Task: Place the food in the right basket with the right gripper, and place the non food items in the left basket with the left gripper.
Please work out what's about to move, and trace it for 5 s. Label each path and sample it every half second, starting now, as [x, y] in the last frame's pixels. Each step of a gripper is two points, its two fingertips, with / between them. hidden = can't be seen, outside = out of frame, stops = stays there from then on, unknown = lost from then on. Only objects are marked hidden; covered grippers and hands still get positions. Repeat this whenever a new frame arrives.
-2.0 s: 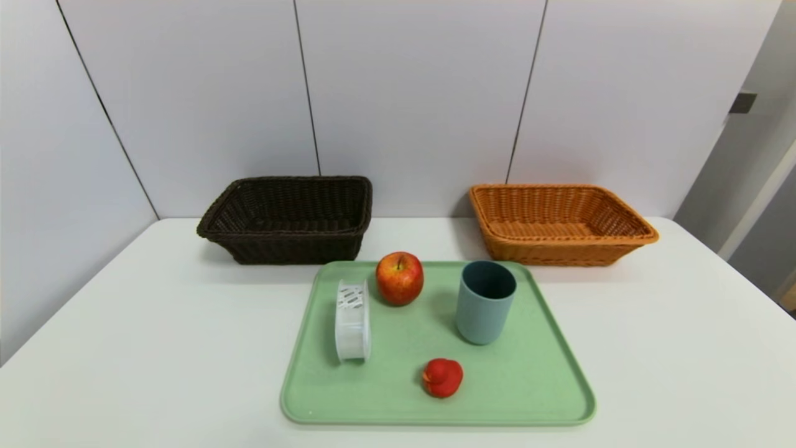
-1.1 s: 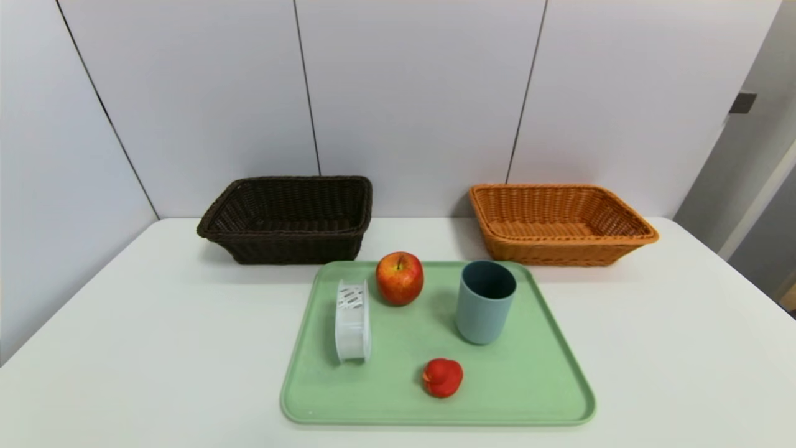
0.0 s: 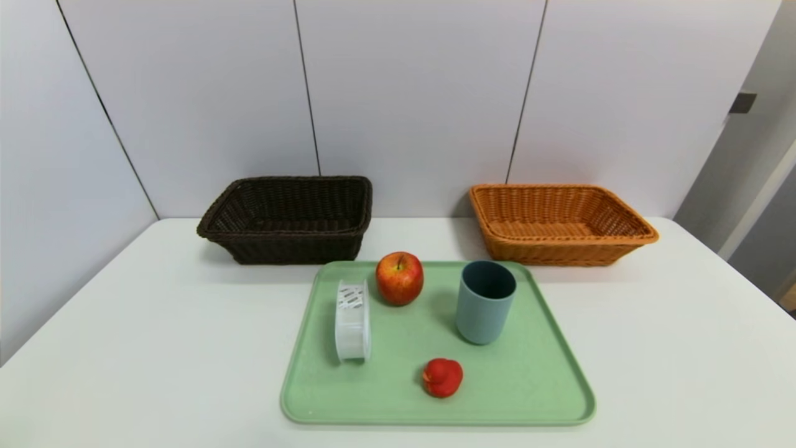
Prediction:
white plastic spool: [353, 321] [353, 321] [353, 321] [353, 321] [353, 321] [353, 321] [353, 321] [353, 321] [350, 324] [341, 304] [305, 212]
robot's left gripper: outside outside/[84, 330] [153, 287]/[217, 300] [243, 287]/[313, 294] [295, 281]/[369, 281] [313, 296]/[385, 296] [318, 316]/[387, 318] [318, 321]/[385, 324] [336, 323]/[367, 324] [333, 305]/[355, 306] [293, 214]/[316, 214]
robot's right gripper: outside/[768, 307] [773, 335]/outside [666, 305]/[717, 278] [640, 291]/[691, 271] [627, 293]/[678, 275] [626, 295]/[677, 279] [626, 296]/[678, 280] [628, 297]/[679, 280] [631, 295]/[682, 279] stops

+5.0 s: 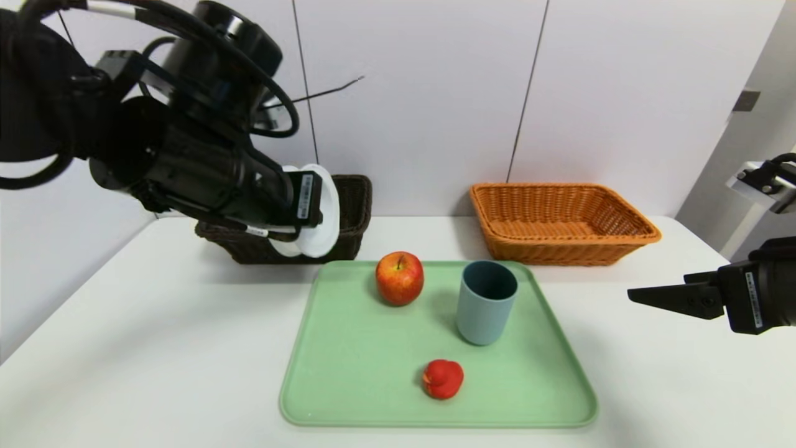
white plastic spool: [305, 212] [257, 159] [255, 179] [263, 191] [251, 206] [249, 209] [250, 211] [250, 213] hidden [250, 213] [250, 213]
robot's left gripper: [293, 214]/[316, 214] [244, 165]/[264, 164] [249, 187]/[267, 185] [256, 196]/[272, 195] [238, 202]/[260, 201] [223, 190]/[264, 187] [185, 132]/[242, 129] [210, 159]/[275, 149] [262, 226]/[333, 220] [258, 277]/[334, 280] [268, 292]/[346, 302]
robot's right gripper: [635, 296]/[687, 281] [636, 295]/[688, 278] [631, 274]/[675, 255] [628, 281]/[671, 260] [627, 286]/[669, 264] [630, 291]/[672, 269] [633, 295]/[676, 275] [635, 299]/[678, 279] [636, 298]/[680, 280] [637, 303]/[681, 285] [635, 308]/[678, 288]

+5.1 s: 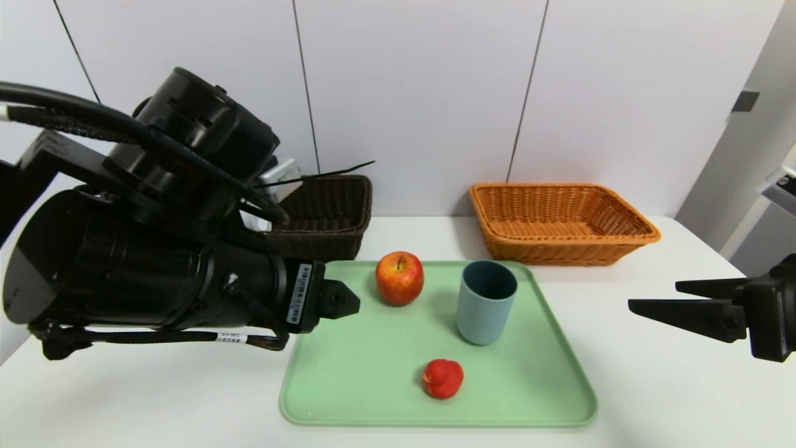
teal cup: [485, 302] [485, 302] [485, 302] [485, 302] [485, 302] [485, 302] [489, 302] [489, 302] [480, 284] [449, 224] [387, 196]
robot's left gripper: [278, 291]/[357, 302] [356, 311]/[429, 339] [403, 298]/[466, 339] [425, 305]/[482, 357] [439, 298]/[495, 348] [458, 292]/[512, 338] [473, 285]/[525, 326] [479, 286]/[525, 321] [485, 284]/[520, 309] [456, 219]/[494, 238] [348, 149]/[381, 155]
robot's right gripper: [635, 308]/[678, 289] [639, 316]/[684, 297] [641, 324]/[685, 304] [651, 328]/[697, 309] [656, 330]/[702, 310] [656, 333]/[703, 313] [657, 333]/[704, 313] [657, 333]/[704, 313] [661, 333]/[708, 313] stops

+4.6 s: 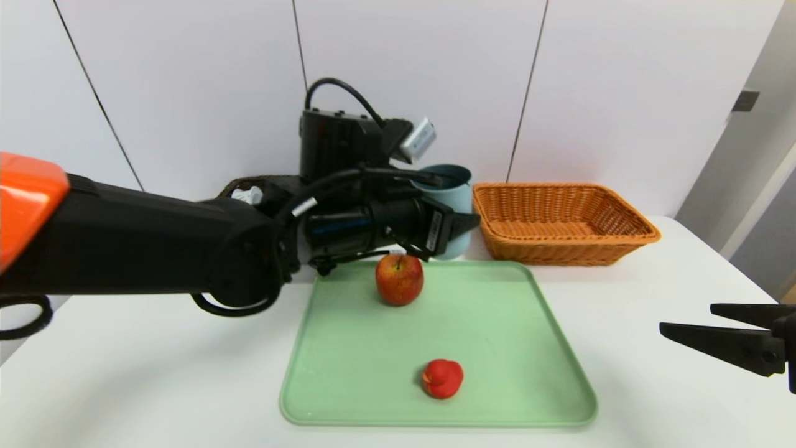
teal cup: [443, 212] [373, 192] [304, 173] [285, 179] [289, 195] [292, 204] [294, 210] [294, 210] [294, 210] [294, 210] hidden
robot's left gripper: [436, 198]/[474, 214] [329, 145]/[361, 150] [291, 165]/[320, 169] [281, 175]/[309, 178] [286, 191]/[313, 194] [282, 189]/[317, 192] [255, 139]/[299, 141] [243, 147]/[295, 139] [303, 219]/[361, 218] [370, 308]/[438, 341] [413, 321]/[480, 370]

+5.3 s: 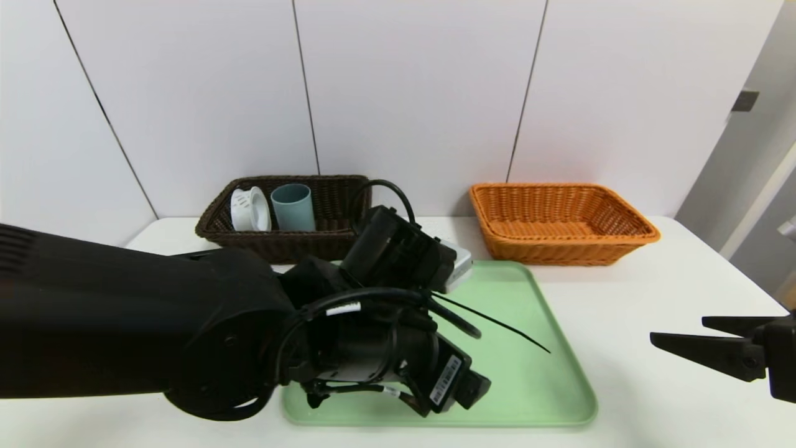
red rubber duck: hidden hidden hidden [443, 376] [438, 363] [431, 335] [367, 232] hidden hidden hidden [338, 228]
robot's left gripper: [421, 330]/[485, 379] [416, 340]/[476, 386] [413, 344]/[471, 390] [416, 348]/[469, 390] [429, 360]/[452, 378] [424, 332]/[447, 348] [360, 227]/[382, 234] [325, 181]/[345, 184] [328, 190]/[344, 193] [329, 203]/[344, 205] [321, 202]/[353, 207]

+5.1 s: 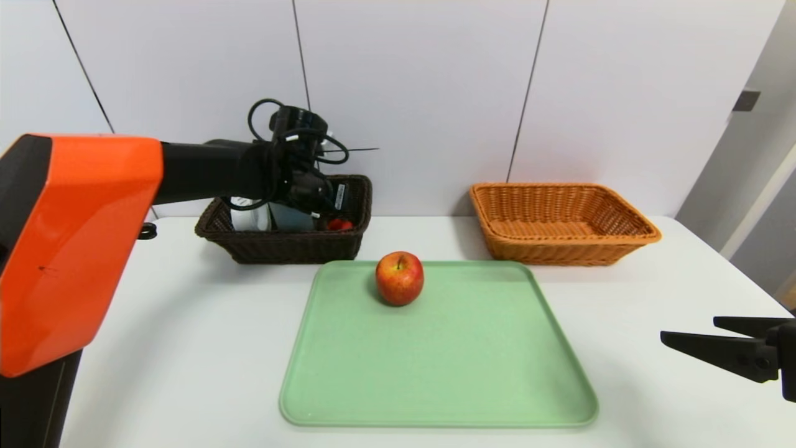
red apple: [399, 279] [399, 279] [399, 279] [399, 279] [399, 279] [399, 279] [399, 279] [398, 278] [419, 246] [450, 200] [525, 174]
robot's left gripper: [317, 198]/[352, 203] [296, 176]/[347, 175] [271, 227]/[336, 234] [241, 286]/[309, 305] [228, 295]/[298, 317] [226, 299]/[295, 322] stops
robot's right gripper: [666, 339]/[716, 324] [663, 333]/[712, 317] [621, 292]/[663, 274] [521, 267]/[563, 250] [425, 261]/[472, 245] [386, 267]/[435, 249] [375, 280]/[423, 259] [375, 292]/[421, 270] [381, 287]/[415, 272] [414, 221]/[452, 211] [505, 176]/[544, 173]

